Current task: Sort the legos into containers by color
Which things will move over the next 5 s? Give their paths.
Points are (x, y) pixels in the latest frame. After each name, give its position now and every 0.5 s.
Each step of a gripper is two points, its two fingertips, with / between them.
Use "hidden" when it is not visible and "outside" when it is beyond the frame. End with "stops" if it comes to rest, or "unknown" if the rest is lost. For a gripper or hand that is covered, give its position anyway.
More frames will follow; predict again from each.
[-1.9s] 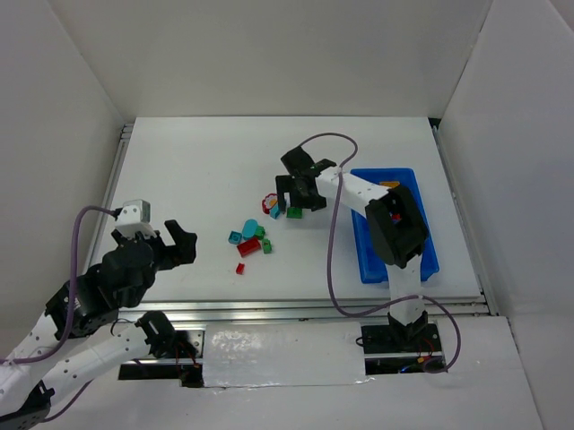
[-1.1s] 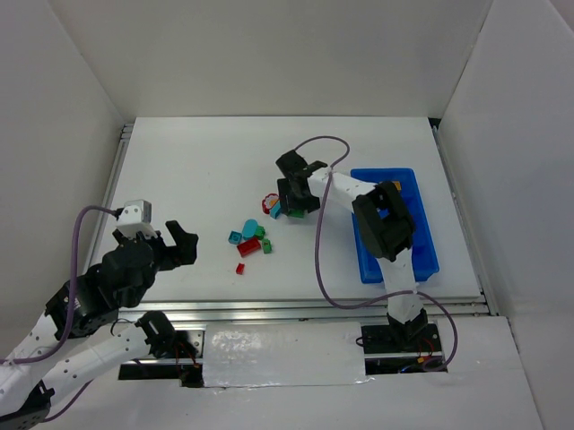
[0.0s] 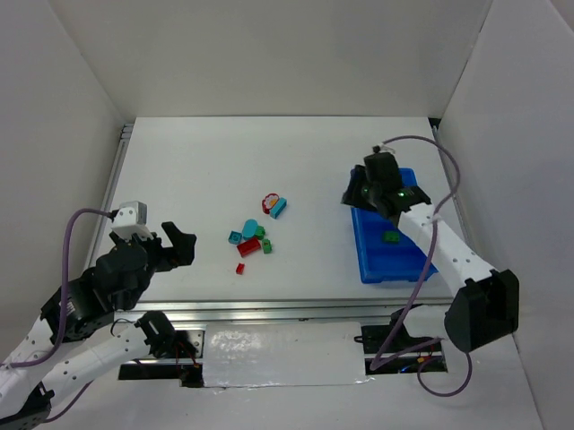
small green lego brick: (266, 245) (266, 245) (266, 245) (266, 245) hidden hidden hidden hidden (378, 236) (379, 237) hidden
robot's left gripper: (162, 238)/(196, 234) (162, 238)/(196, 234) (163, 238)/(196, 234) (163, 238)/(197, 233) (164, 238)/(198, 233) (163, 238)/(197, 233) (163, 238)/(197, 234) (164, 238)/(197, 234) (165, 238)/(199, 234) (215, 234)/(248, 235) (247, 217)/(275, 223)
robot's right gripper: (345, 196)/(359, 200) (388, 223)/(388, 223) (366, 207)/(385, 218) (273, 238)/(295, 234) (261, 245)/(279, 239) (269, 247)/(277, 245) (341, 212)/(350, 215) (388, 228)/(394, 233) (376, 219)/(395, 234) (347, 209)/(374, 219) (339, 228)/(365, 233)

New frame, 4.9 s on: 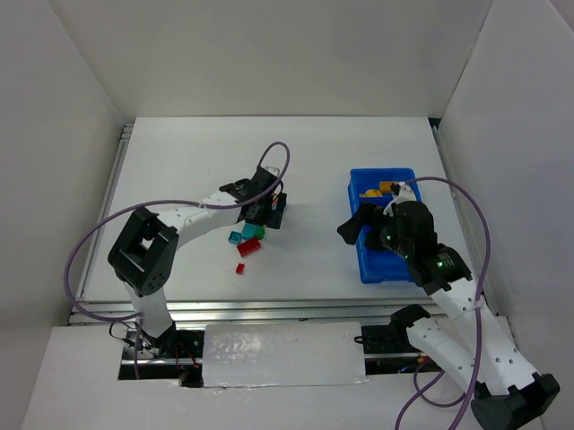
small green lego brick: (260, 232) (260, 232) (260, 233) hidden hidden (315, 262) hidden hidden hidden hidden (312, 273)
teal oval lego piece: (249, 228) (249, 228) (250, 229) (260, 234) (296, 245) (305, 255) (303, 256) (305, 256) (304, 268) (304, 274) (299, 268)
robot's left gripper: (246, 217)/(274, 223) (243, 222)/(271, 228) (245, 224)/(266, 229) (259, 224)/(279, 231) (294, 240)/(307, 260) (308, 246)/(319, 269) (303, 243)/(316, 270) (284, 224)/(306, 252) (296, 254)/(305, 286) (298, 266)/(301, 281) (293, 259)/(297, 274)
robot's right gripper: (339, 227)/(365, 232) (338, 230)/(364, 234) (337, 231)/(363, 235) (343, 229)/(367, 237) (329, 230)/(346, 240) (302, 259)/(319, 262) (298, 259)/(306, 260) (310, 255)/(316, 250) (301, 276)/(302, 264) (301, 283)/(299, 269) (302, 282)/(301, 268)

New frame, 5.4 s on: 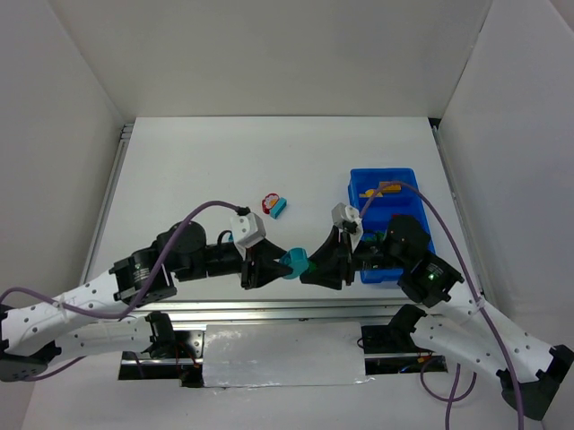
small green lego brick: (310, 268) hidden hidden hidden hidden hidden (376, 230) hidden (375, 232) (375, 232) hidden
teal oval lego piece: (294, 263) (244, 215) (196, 235) hidden (191, 233) (197, 236) (204, 236) (246, 252) (298, 251) (363, 239) (392, 242)
robot's left gripper: (287, 254)/(292, 268) (232, 210)/(245, 216) (187, 235)/(202, 235) (189, 232)/(204, 231) (181, 235)/(196, 234) (187, 236)/(201, 235) (194, 236)/(208, 236) (241, 249)/(249, 256) (278, 244)/(284, 252) (359, 229)/(368, 239) (393, 231)/(402, 240)
robot's right gripper: (300, 277)/(299, 264) (327, 218)/(337, 218) (391, 220)/(400, 228) (391, 222)/(400, 229) (391, 224)/(400, 231) (391, 225)/(400, 233) (381, 218)/(404, 238) (299, 272)/(306, 254) (310, 239)/(330, 231) (406, 217)/(419, 229) (437, 229)/(446, 241)

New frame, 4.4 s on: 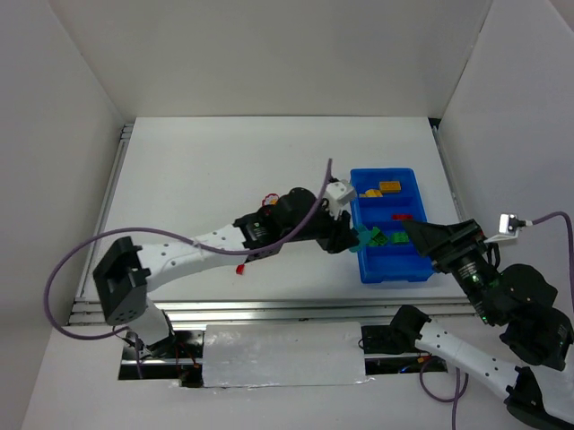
teal oval lego piece: (360, 238) (388, 241) (401, 244) hidden (379, 262) (379, 262) (379, 262) hidden hidden hidden (379, 262)
small teal square lego brick: hidden hidden hidden (235, 237) (235, 237) (235, 237) (235, 237) (235, 237) (236, 237) (242, 225) hidden
robot's left gripper: (350, 232)/(358, 241) (392, 228)/(401, 237) (392, 239)/(400, 249) (378, 243)/(395, 263) (327, 188)/(359, 200) (220, 213)/(250, 208) (219, 237)/(244, 223) (219, 245)/(240, 228) (224, 244)/(239, 229) (232, 232)/(241, 223) (292, 199)/(306, 195)
robot's right gripper: (401, 215)/(415, 227) (431, 228)/(442, 240) (437, 233)/(447, 244) (432, 234)/(443, 244) (426, 233)/(439, 243) (373, 233)/(394, 239) (366, 237)/(388, 240) (362, 241)/(385, 242) (359, 242)/(382, 243) (361, 242)/(384, 243) (394, 234)/(412, 241)

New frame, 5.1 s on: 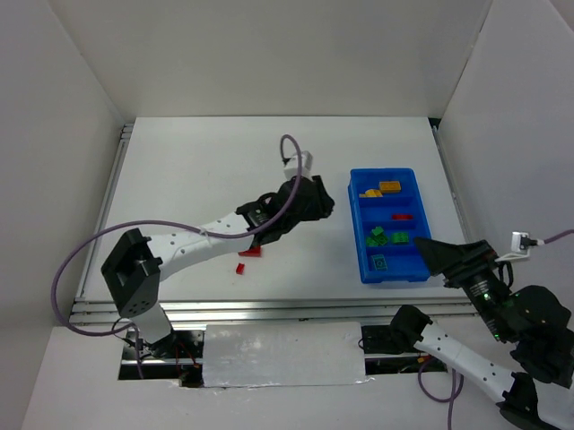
red flower-printed lego piece: hidden (270, 202) (270, 202) (270, 202) (270, 202) (270, 202) (269, 212) hidden (315, 257) hidden (324, 254)
long teal lego brick: hidden (278, 208) (278, 208) (278, 208) (278, 208) (278, 208) (277, 217) hidden (326, 262) (310, 264) (324, 267)
robot's left gripper: (318, 201)/(332, 200) (389, 235)/(402, 242) (392, 241)/(405, 249) (369, 231)/(397, 245) (275, 173)/(305, 177) (263, 196)/(287, 208) (265, 202)/(284, 209) (309, 229)/(323, 251) (317, 244)/(329, 269) (313, 237)/(326, 263) (294, 236)/(313, 268)
robot's right gripper: (413, 232)/(426, 240) (430, 230)/(442, 241) (427, 231)/(440, 242) (421, 231)/(436, 241) (411, 232)/(428, 241) (392, 232)/(412, 238) (380, 230)/(402, 235) (352, 221)/(376, 231) (317, 234)/(338, 239) (307, 250)/(316, 251) (319, 252)/(326, 245)

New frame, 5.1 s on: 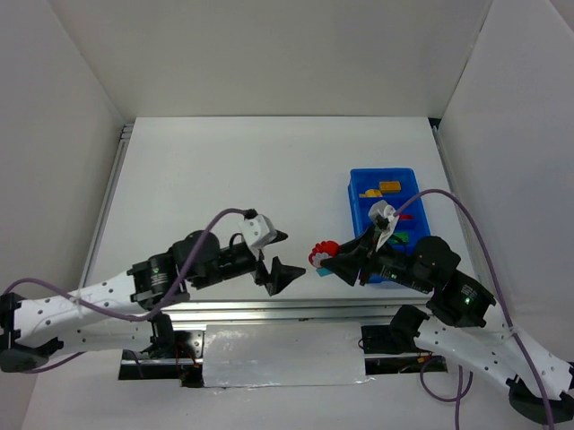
red flower-printed lego piece: (324, 254) (301, 278) (304, 280) (296, 277) (292, 271) (275, 240) (250, 212) (235, 212) (235, 213) (238, 214) (254, 220)
long teal lego brick: (327, 268) (315, 286) (318, 286) (310, 280) (308, 278) (313, 256) (383, 223) hidden hidden hidden hidden
robot's left gripper: (287, 236)/(306, 269) (298, 264)/(307, 296) (304, 280)/(306, 296) (296, 276)/(299, 292) (292, 272)/(295, 289) (274, 237)/(282, 251) (238, 216)/(252, 219) (224, 219)/(238, 221) (230, 220)/(244, 223) (231, 221)/(245, 224) (240, 223)/(253, 227)
robot's right gripper: (319, 259)/(325, 250) (302, 289)/(301, 276) (306, 301)/(301, 270) (306, 287)/(305, 273) (303, 285)/(302, 271) (304, 252)/(310, 243) (389, 219)/(399, 226) (388, 237)/(396, 246) (384, 241)/(391, 249) (382, 239)/(392, 251) (374, 234)/(389, 251)

